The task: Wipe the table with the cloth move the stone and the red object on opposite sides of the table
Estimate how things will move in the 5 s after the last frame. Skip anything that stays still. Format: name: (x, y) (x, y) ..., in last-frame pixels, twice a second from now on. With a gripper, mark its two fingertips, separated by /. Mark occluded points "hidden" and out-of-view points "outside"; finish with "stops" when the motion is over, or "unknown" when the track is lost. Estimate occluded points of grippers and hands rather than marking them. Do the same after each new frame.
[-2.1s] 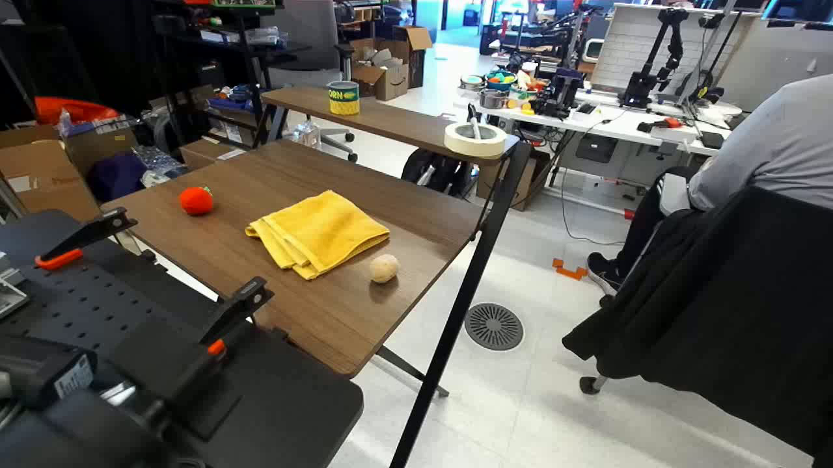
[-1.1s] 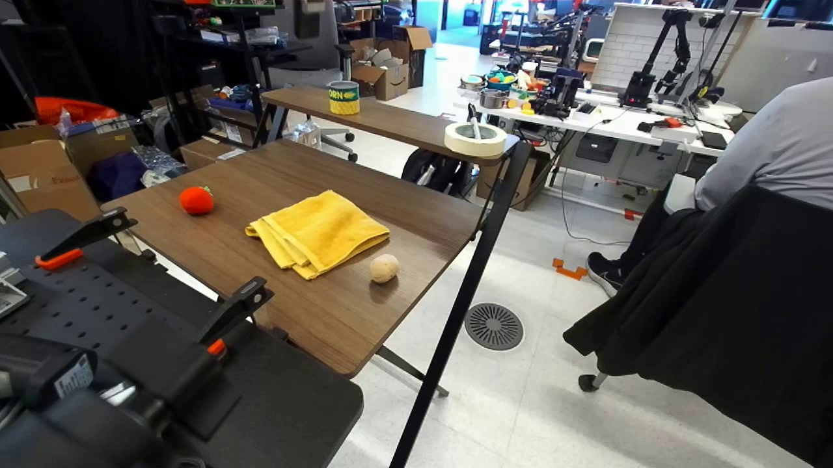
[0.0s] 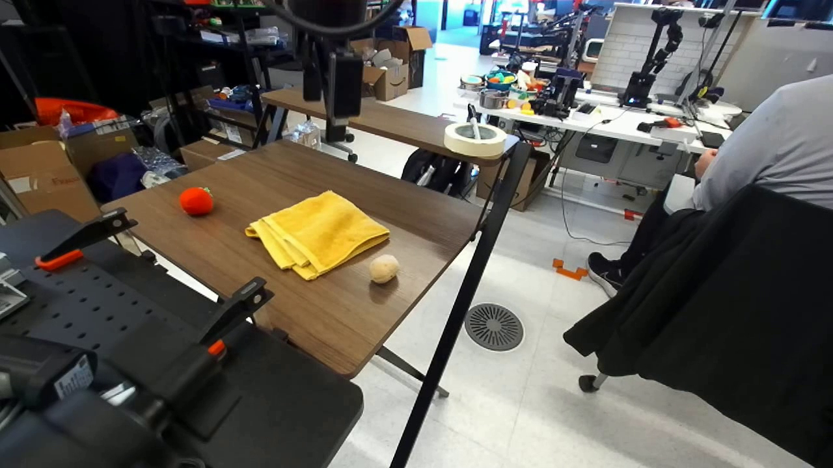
yellow folded cloth: (318, 233) (318, 233) (318, 233) (315, 233) (310, 234) (325, 230) (357, 222) (366, 219) (367, 218) (367, 218) (383, 223)
gripper: (336, 139)/(314, 103) (332, 221)/(321, 194) (333, 222)/(322, 195) (327, 246)/(317, 219) (321, 260)/(311, 234) (316, 266)/(304, 241) (389, 237)/(384, 209) (440, 257)/(442, 228) (425, 207)/(425, 179) (376, 207)/(375, 182) (366, 222)/(363, 197)

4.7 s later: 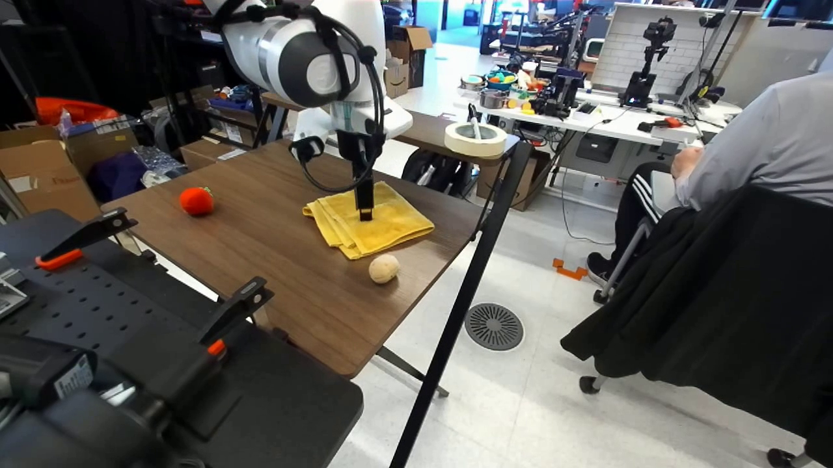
yellow folded cloth: (367, 218) (396, 227) (418, 231) (388, 210) (345, 194) (321, 193) (330, 195) (318, 190) (301, 177) (322, 179) (372, 199)
gripper: (367, 219)/(363, 194) (371, 228)/(370, 204) (422, 253)/(427, 227) (411, 231)/(410, 203) (344, 209)/(332, 183) (320, 208)/(308, 184) (340, 212)/(328, 188) (315, 203)/(302, 181) (268, 181)/(251, 163) (327, 188)/(312, 169) (405, 223)/(390, 203)

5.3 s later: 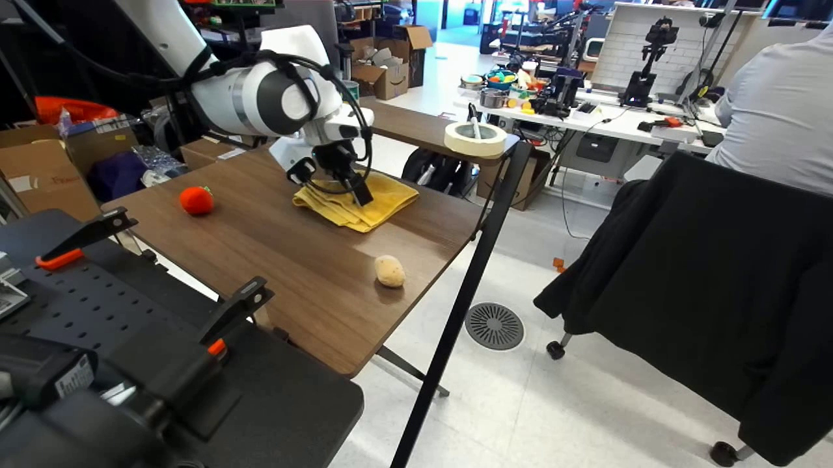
yellow folded cloth: (355, 200) (309, 216) (296, 241) (296, 249) (295, 264) (294, 278) (286, 242) (287, 210) (322, 197) (314, 187) (259, 174)
gripper: (363, 214)/(345, 198) (303, 221)/(283, 208) (303, 250)/(284, 238) (305, 253)/(282, 243) (302, 268)/(275, 258) (312, 288)/(283, 276) (321, 264)/(295, 249) (288, 221)/(264, 207) (329, 208)/(311, 190) (336, 201)/(317, 184) (262, 182)/(238, 169)

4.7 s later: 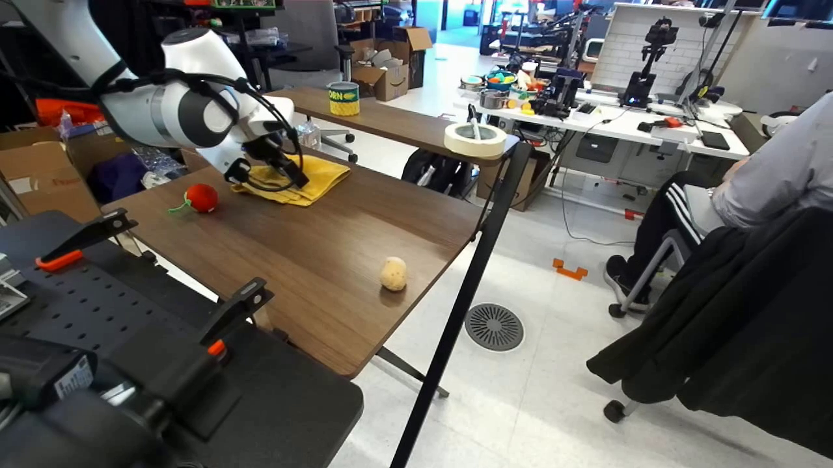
yellow folded cloth: (292, 179) (231, 170) (258, 171) (296, 180) (278, 181) (261, 183) stops
red plush tomato: (200, 198) (200, 198) (200, 198) (199, 198) (193, 199) (187, 201) (186, 202) (186, 202) (186, 201) (205, 187) (292, 157)
gripper: (305, 190)/(284, 175) (239, 179)/(213, 168) (279, 183)/(256, 171) (308, 187)/(283, 174) (249, 171)/(219, 157) (222, 141)/(189, 126) (226, 170)/(193, 157) (202, 199)/(168, 186) (205, 214)/(184, 206) (205, 206)/(196, 202) (300, 168)/(293, 162)

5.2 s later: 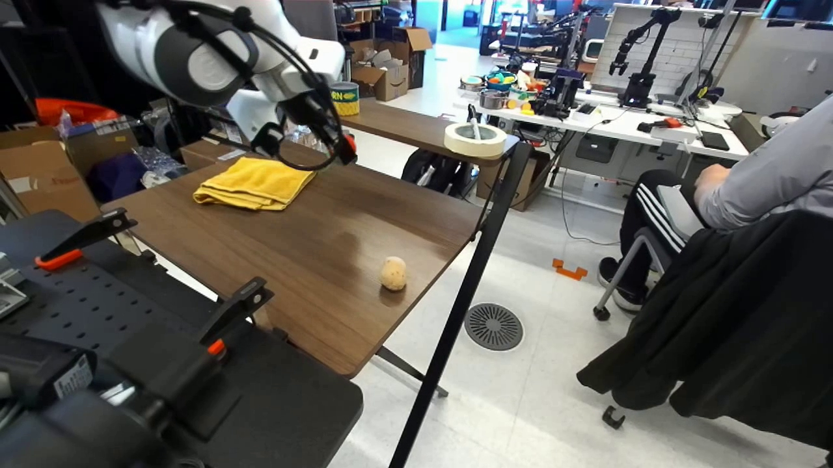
red plush tomato: (344, 146) (408, 183) (408, 190) (404, 194) stops
gripper: (350, 163)/(344, 157) (416, 199)/(413, 191) (422, 219)/(421, 212) (410, 215)/(407, 197) (374, 221)/(369, 199) (359, 243)/(359, 220) (356, 245)/(366, 217) (360, 249)/(369, 221) (400, 260)/(400, 229) (399, 269)/(402, 233) (399, 287)/(401, 249)

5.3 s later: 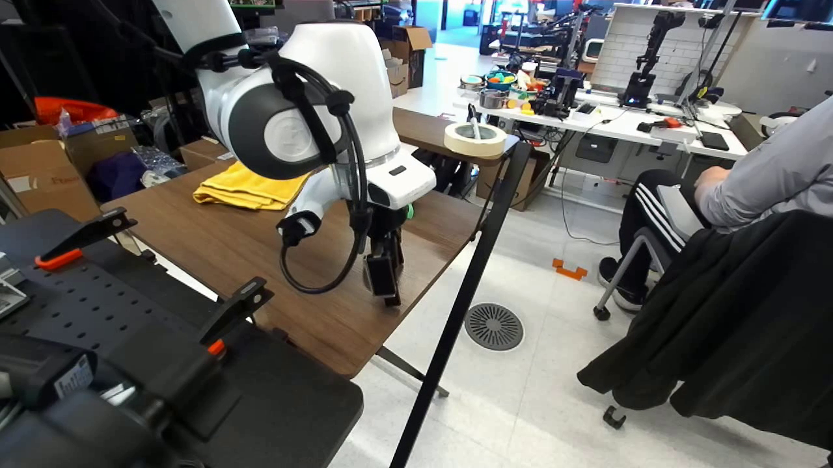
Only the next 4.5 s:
beige oval stone: (381, 273) (372, 267) (372, 256) (371, 243) (324, 205) (234, 196) (163, 192) (168, 199) (167, 200) (162, 202)
gripper: (394, 302)/(396, 265) (379, 283)/(381, 248) (363, 268)/(365, 243) (360, 257)/(360, 250) (313, 211)/(312, 209) (205, 182)/(204, 180) (144, 203)/(143, 201) (143, 214)/(141, 211) (148, 208)/(138, 191) (185, 127)/(170, 96)

